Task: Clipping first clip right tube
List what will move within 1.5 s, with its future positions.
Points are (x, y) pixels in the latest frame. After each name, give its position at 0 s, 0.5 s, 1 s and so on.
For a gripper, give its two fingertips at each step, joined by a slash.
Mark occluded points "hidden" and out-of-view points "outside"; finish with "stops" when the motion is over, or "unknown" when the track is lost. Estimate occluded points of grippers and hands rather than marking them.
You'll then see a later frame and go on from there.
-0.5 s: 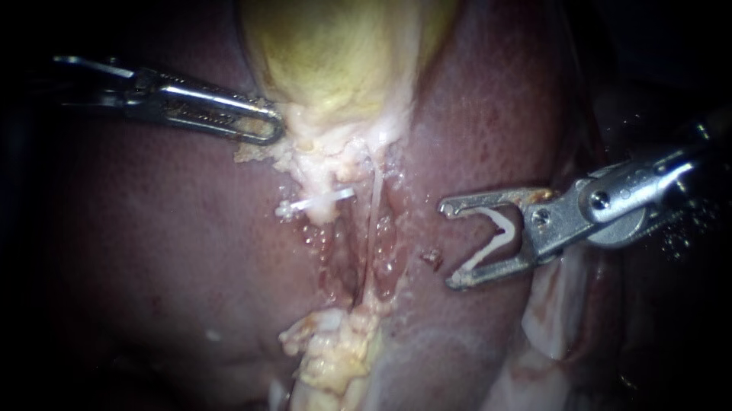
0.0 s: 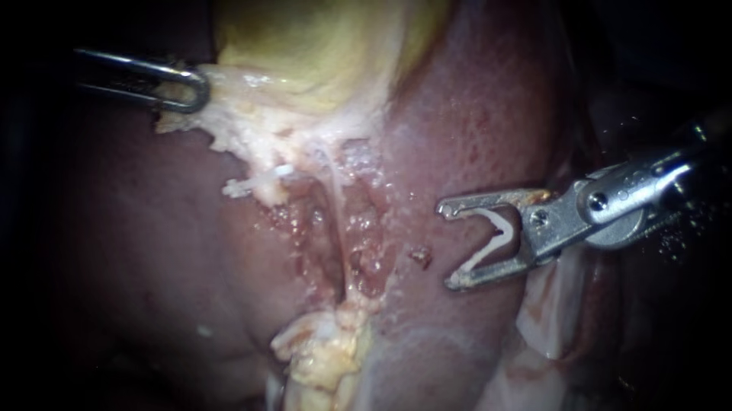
white surgical clip: (483, 240) (431, 248) (369, 271) (361, 313)
right gripper: (437, 207)/(444, 284) (390, 220)/(391, 291) (335, 246)/(330, 312) (317, 291)/(327, 353)

